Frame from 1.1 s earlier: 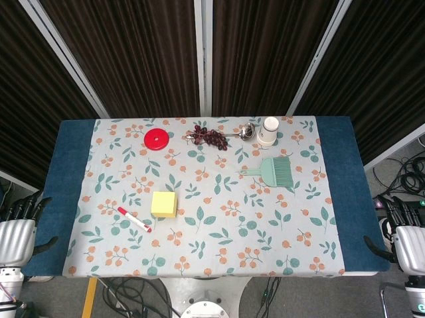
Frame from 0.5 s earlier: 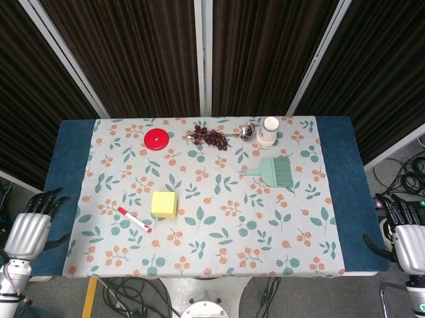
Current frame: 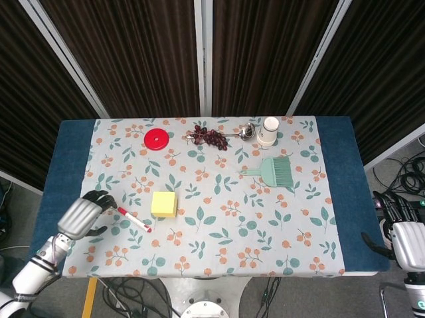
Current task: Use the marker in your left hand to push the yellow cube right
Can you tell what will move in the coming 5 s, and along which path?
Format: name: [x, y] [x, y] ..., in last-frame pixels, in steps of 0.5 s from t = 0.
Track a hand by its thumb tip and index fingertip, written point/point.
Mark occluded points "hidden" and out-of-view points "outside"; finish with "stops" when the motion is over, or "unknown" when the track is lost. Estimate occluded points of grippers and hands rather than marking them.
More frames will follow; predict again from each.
white marker with red cap: [134, 219] [134, 219] [134, 219] [134, 219] [134, 219] [134, 219] [133, 220] [131, 219] [121, 211] [130, 206] [146, 204]
yellow cube: [164, 204] [164, 204] [164, 204] [164, 204] [164, 204] [164, 204] [164, 204] [164, 204] [164, 204] [168, 204] [178, 205]
left robot hand: [106, 227]/[116, 206] [127, 231]/[139, 212] [134, 225]/[141, 215] [135, 224]/[141, 216] [136, 223]/[140, 217] [137, 223]/[139, 218] [135, 223]/[137, 217] [130, 222]/[131, 215] [122, 214]/[124, 207] [132, 210]/[133, 202] [151, 208]/[152, 201]
right robot hand: [362, 233]/[374, 192] [365, 234]/[377, 193] [367, 237]/[381, 195] [369, 237]/[382, 195] [368, 236]/[382, 195] [370, 236]/[383, 195] [370, 236]/[384, 195] [370, 236]/[384, 195] [370, 235]/[385, 194] [372, 235]/[387, 194] [374, 236]/[389, 195]

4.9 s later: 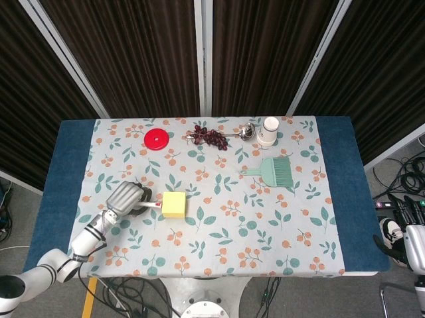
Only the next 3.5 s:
white marker with red cap: [142, 204] [164, 203] [192, 203] [187, 204] [206, 208] [201, 205] [164, 206] [149, 205]
yellow cube: [174, 205] [195, 205] [222, 206] [223, 207] [238, 207] [244, 207] stops
left robot hand: [147, 208]/[147, 201] [168, 207]/[169, 200] [194, 205]/[195, 199] [189, 208]/[191, 200] [209, 211]/[210, 204] [203, 208]/[204, 201] [164, 209]/[167, 201] [130, 202]/[135, 186]
right robot hand: [373, 235]/[388, 194] [377, 237]/[392, 196] [380, 237]/[397, 197] [380, 237]/[397, 197] [381, 237]/[398, 197] [381, 237]/[398, 196] [375, 236]/[390, 195] [374, 234]/[388, 194]

